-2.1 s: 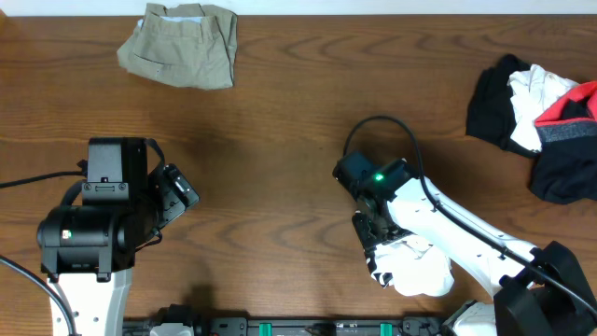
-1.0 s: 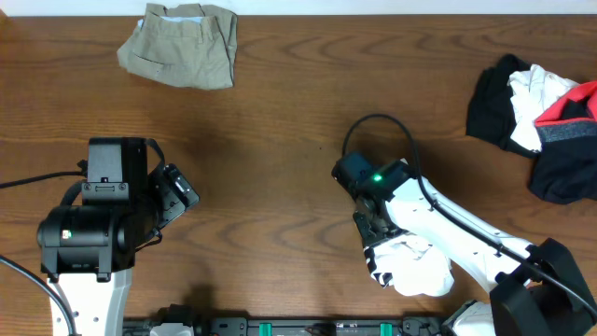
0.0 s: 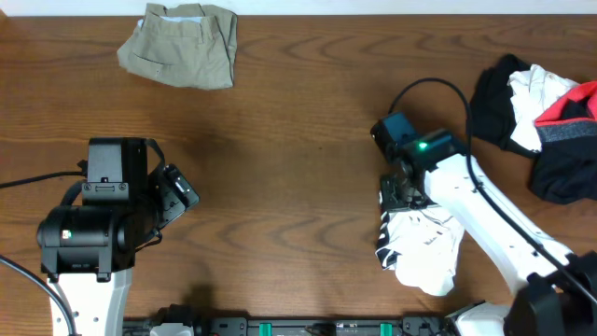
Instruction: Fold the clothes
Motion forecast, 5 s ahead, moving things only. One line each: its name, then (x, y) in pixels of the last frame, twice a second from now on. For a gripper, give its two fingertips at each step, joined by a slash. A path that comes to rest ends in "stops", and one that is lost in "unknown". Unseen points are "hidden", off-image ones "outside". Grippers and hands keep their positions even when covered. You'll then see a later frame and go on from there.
white garment with black stripes: (420, 239) (434, 235) (442, 238) (437, 242) (407, 216) (377, 191) (352, 170) (351, 172) stops
robot's right gripper: (406, 201)/(406, 201) (450, 219)/(450, 219) (455, 236)/(455, 236) (449, 258)/(452, 261) (428, 241)/(432, 244) (380, 190)/(384, 193) (342, 186)/(345, 186) (358, 175)/(361, 175) (395, 160)/(407, 159) (374, 162)/(385, 161) (358, 165)/(371, 164)

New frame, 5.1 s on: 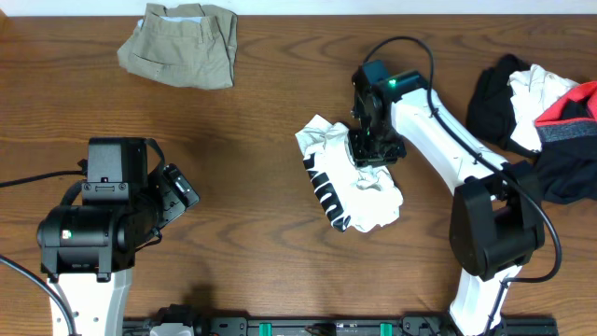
white garment with black stripes: (350, 175) (350, 175) (350, 175) (359, 175) (368, 175) (380, 175) (399, 172) (407, 171) stops
robot's right gripper: (358, 166)/(371, 166) (372, 169)/(384, 169) (369, 170)/(383, 170) (370, 177)/(372, 177) (385, 170)/(388, 169) (410, 168)/(416, 168) (436, 158)/(454, 155) (426, 131)/(462, 130) (358, 139)/(387, 133) (366, 142)/(396, 136) (360, 144)/(383, 144)

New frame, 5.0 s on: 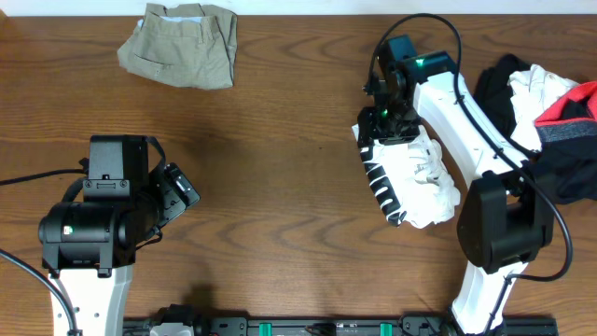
white garment with black stripes: (407, 171) (407, 171) (407, 171) (407, 171) (407, 171) (407, 171) (417, 168) (417, 168) (417, 168) (422, 169) (434, 172)
robot's right gripper: (360, 144)/(383, 144) (350, 132)/(371, 132) (359, 116)/(382, 117) (402, 131)/(421, 131) (394, 143)/(406, 144) (400, 148)/(400, 148) (429, 137)/(436, 136) (436, 136)/(436, 136) (399, 154)/(402, 154) (453, 179)/(455, 179) (456, 158)/(461, 159)

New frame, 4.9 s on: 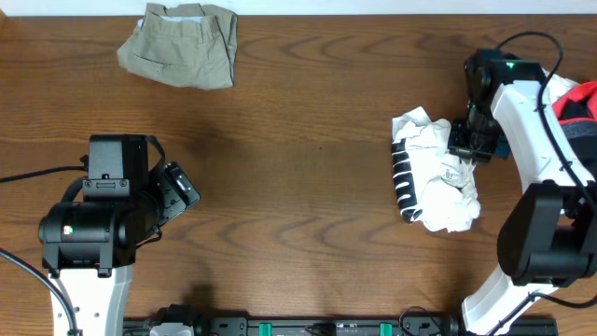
white garment with black stripes: (434, 172) (434, 172) (434, 172) (434, 172) (434, 172) (434, 172) (430, 173) (412, 168) (379, 159) (352, 156) (352, 156)
robot's right gripper: (467, 161)/(470, 162) (414, 163)/(420, 163) (416, 177)/(418, 178) (439, 172)/(440, 172) (481, 169)/(486, 170) (486, 177)/(490, 179) (470, 187)/(472, 188) (450, 192)/(452, 193) (394, 164)/(398, 165) (397, 154)/(404, 155) (379, 160)/(399, 164)

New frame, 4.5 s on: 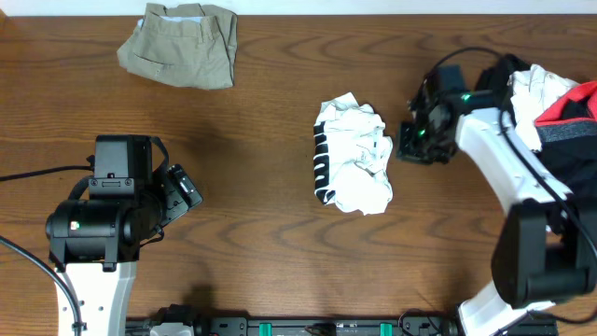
white garment with black stripes: (352, 156) (352, 156) (352, 156) (352, 156) (352, 156) (366, 164) (388, 172) (394, 175) stops
robot's right gripper: (397, 154)/(404, 155) (379, 160)/(399, 164) (360, 163)/(377, 168) (354, 163)/(370, 168) (366, 165)/(366, 165) (394, 178)/(394, 178) (424, 182)/(434, 183) (429, 189)/(453, 190) (389, 187)/(423, 182) (381, 195)/(413, 188) (402, 196)/(409, 195)

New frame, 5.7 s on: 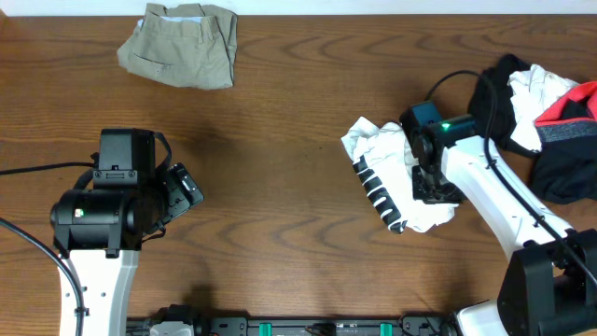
white garment with black stripes: (398, 176) (398, 176) (398, 176) (398, 176) (398, 176) (398, 176) (401, 178) (411, 182) stops
robot's right gripper: (440, 198)/(451, 198) (417, 188)/(417, 188) (399, 203)/(400, 203) (448, 210)/(453, 212) (430, 194)/(462, 202) (428, 185)/(454, 190) (440, 203)/(440, 203) (471, 204)/(474, 205) (482, 195)/(488, 197) (392, 169)/(408, 171) (394, 165)/(401, 165)

